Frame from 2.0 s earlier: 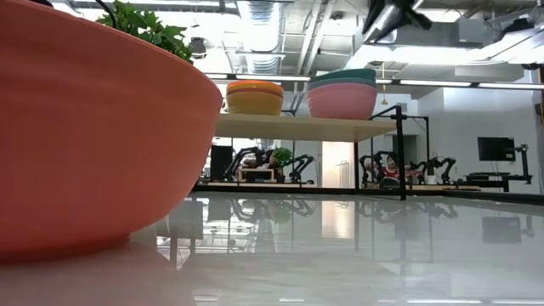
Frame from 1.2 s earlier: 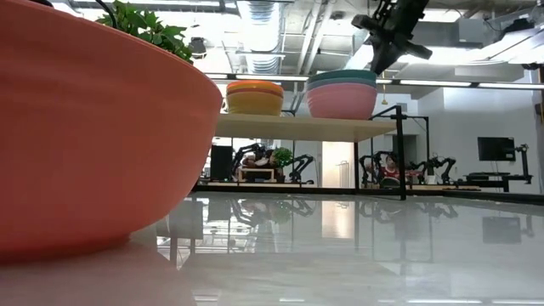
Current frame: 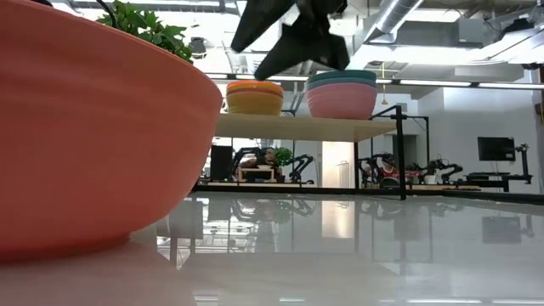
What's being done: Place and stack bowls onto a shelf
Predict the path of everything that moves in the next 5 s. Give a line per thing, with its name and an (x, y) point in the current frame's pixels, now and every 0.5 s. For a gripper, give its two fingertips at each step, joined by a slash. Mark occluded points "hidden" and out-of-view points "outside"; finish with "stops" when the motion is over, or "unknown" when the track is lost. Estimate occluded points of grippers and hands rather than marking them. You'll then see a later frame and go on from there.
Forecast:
coral red bowl: (89, 132) (98, 134) (107, 136) (147, 144) (195, 153) (243, 163) (267, 162) (278, 166) (289, 167) (320, 54) (336, 58)
right gripper: (234, 51)/(257, 79) (213, 80)/(244, 113) (191, 109)/(232, 146) (206, 103)/(238, 132) (230, 89)/(249, 105) (253, 74)/(259, 79) (291, 90)/(310, 97) (323, 134)/(347, 141) (335, 142)/(346, 146) (355, 51)/(361, 53) (366, 55)/(372, 57)

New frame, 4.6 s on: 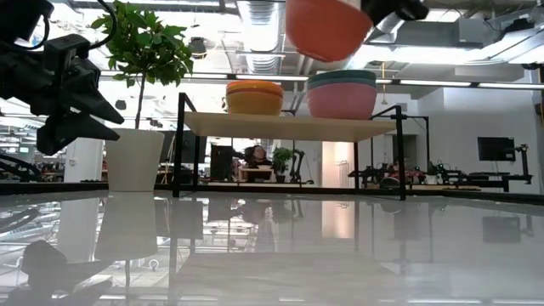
coral red bowl: (327, 25) (338, 66) (346, 84) stops
left gripper: (124, 121)/(120, 138) (125, 121)/(120, 138) (128, 121)/(122, 137) (136, 94)/(133, 113) (143, 79)/(140, 99) (139, 14)/(142, 40) (114, 32)/(125, 56) (120, 68)/(130, 87) (125, 78)/(134, 94) stops
right gripper: (360, 28)/(366, 31) (368, 62)/(373, 64) (371, 72)/(381, 73) outside outside outside (439, 8)/(455, 0) (441, 33)/(464, 15) (435, 68)/(459, 51) (436, 95)/(459, 79) (437, 99)/(459, 83)

